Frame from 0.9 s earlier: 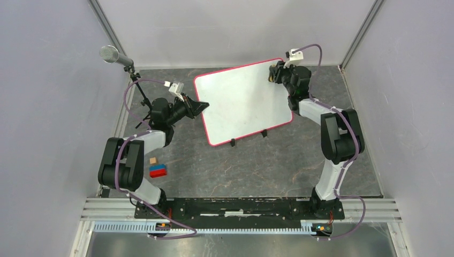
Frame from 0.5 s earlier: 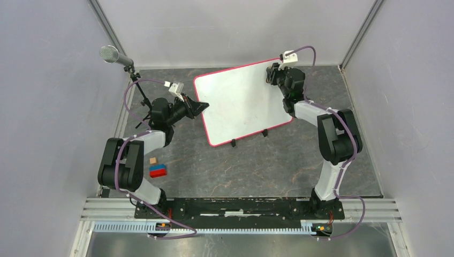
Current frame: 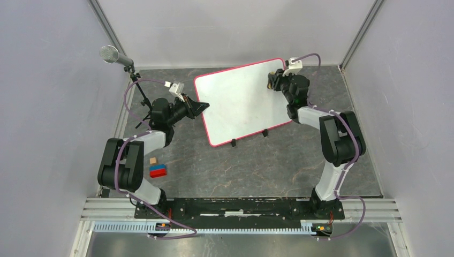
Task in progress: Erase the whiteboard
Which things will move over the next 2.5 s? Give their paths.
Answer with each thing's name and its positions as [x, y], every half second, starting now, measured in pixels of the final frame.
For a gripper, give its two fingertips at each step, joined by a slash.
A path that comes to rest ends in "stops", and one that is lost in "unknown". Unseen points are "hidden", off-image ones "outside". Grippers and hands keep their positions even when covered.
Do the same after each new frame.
yellow bone-shaped eraser: [270, 81] [276, 83] [271, 117] [264, 156] [265, 169] [266, 170]
robot's left gripper: [205, 103]/[206, 103] [205, 103]/[206, 103] [205, 103]/[206, 104] [188, 102]/[202, 104] [170, 107]/[185, 105] [186, 113]/[199, 123]
robot's right gripper: [270, 75]/[275, 74] [277, 76]/[282, 76] [243, 106]/[247, 104] [248, 152]/[253, 148] [257, 170]/[269, 159] [267, 133]/[287, 121]

